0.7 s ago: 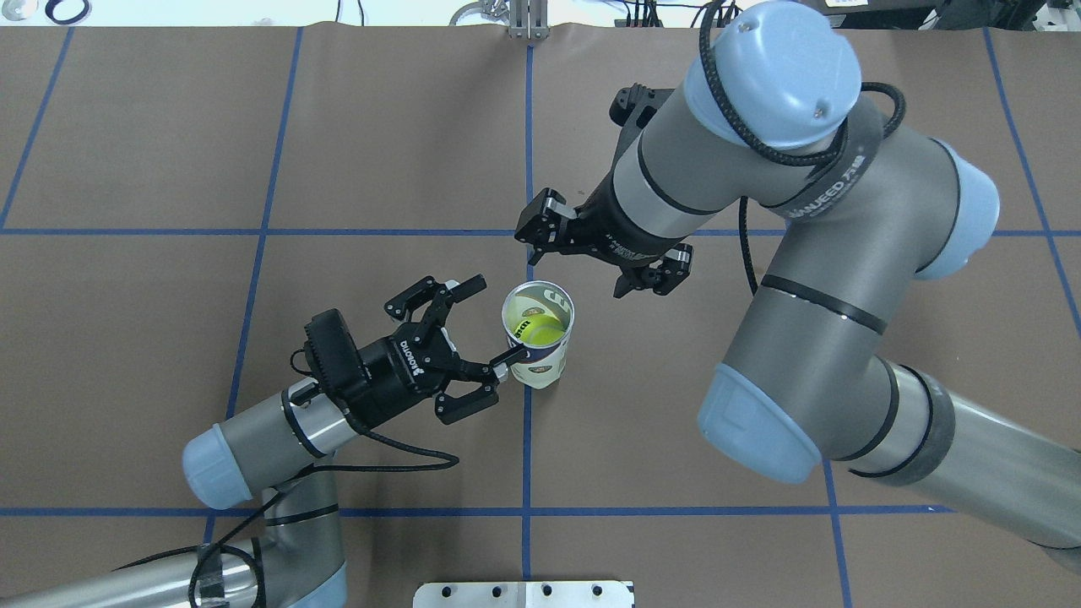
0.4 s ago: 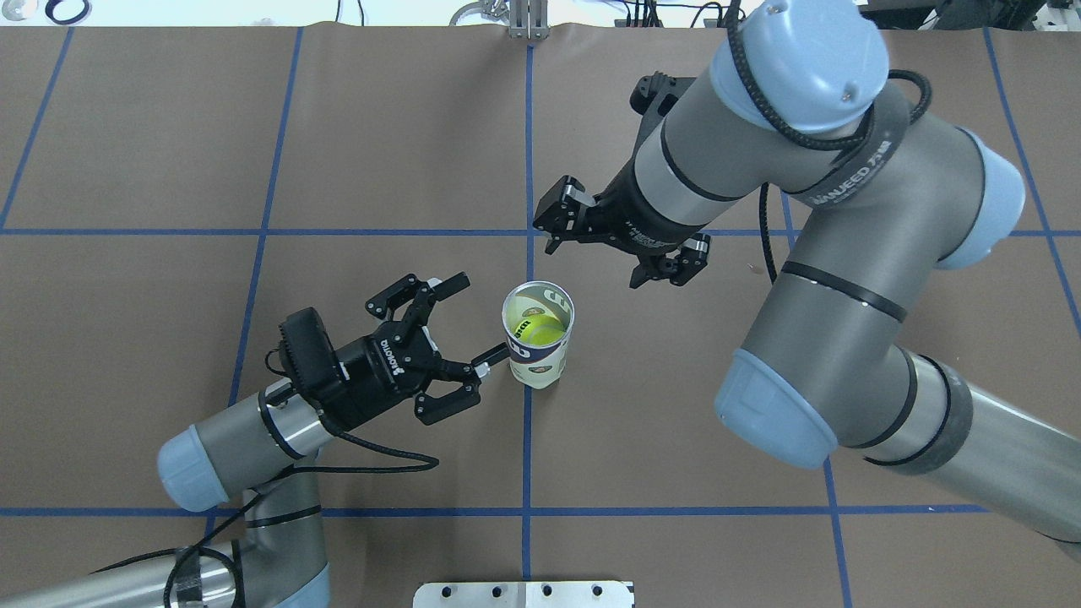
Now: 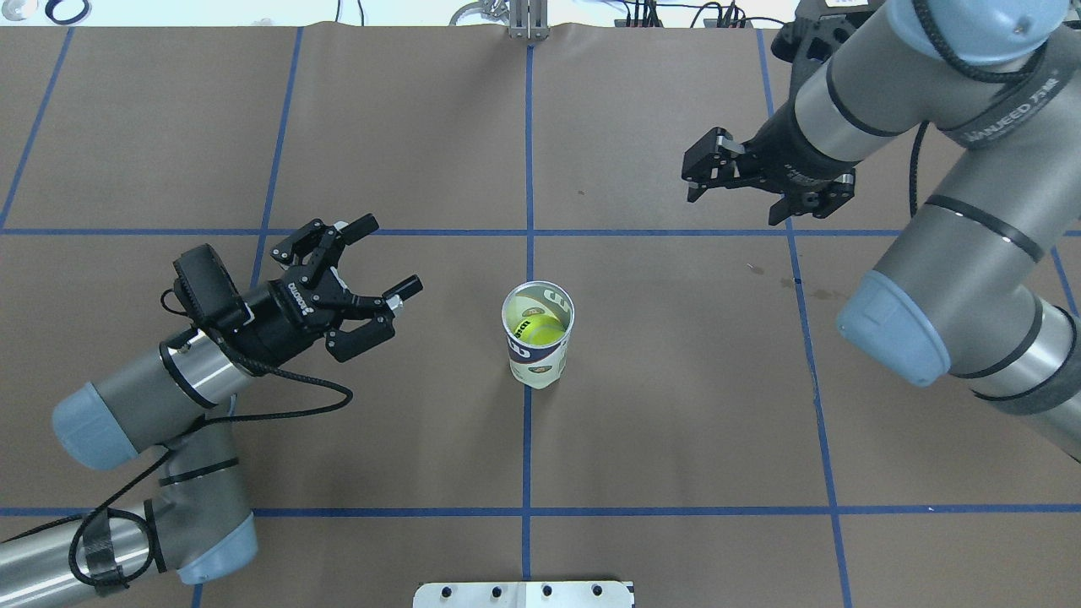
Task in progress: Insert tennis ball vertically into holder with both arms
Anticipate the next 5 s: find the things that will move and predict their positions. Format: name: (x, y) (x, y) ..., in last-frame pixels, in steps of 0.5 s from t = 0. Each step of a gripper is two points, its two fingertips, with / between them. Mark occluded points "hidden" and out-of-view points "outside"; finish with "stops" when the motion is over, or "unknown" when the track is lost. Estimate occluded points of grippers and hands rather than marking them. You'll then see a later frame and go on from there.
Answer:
robot's left gripper: (378, 221)/(419, 277) (269, 186)/(315, 216) (131, 158)/(181, 178) outside/(40, 193) outside outside outside outside outside outside outside
robot's right gripper: (695, 198)/(769, 218) (813, 162)/(887, 169) (884, 132)/(953, 134) (964, 137)/(1029, 135) (1018, 174)/outside (1027, 194)/outside (1036, 197)/outside (1059, 200)/outside (1067, 205)/outside (1065, 201)/outside (1071, 215)/outside

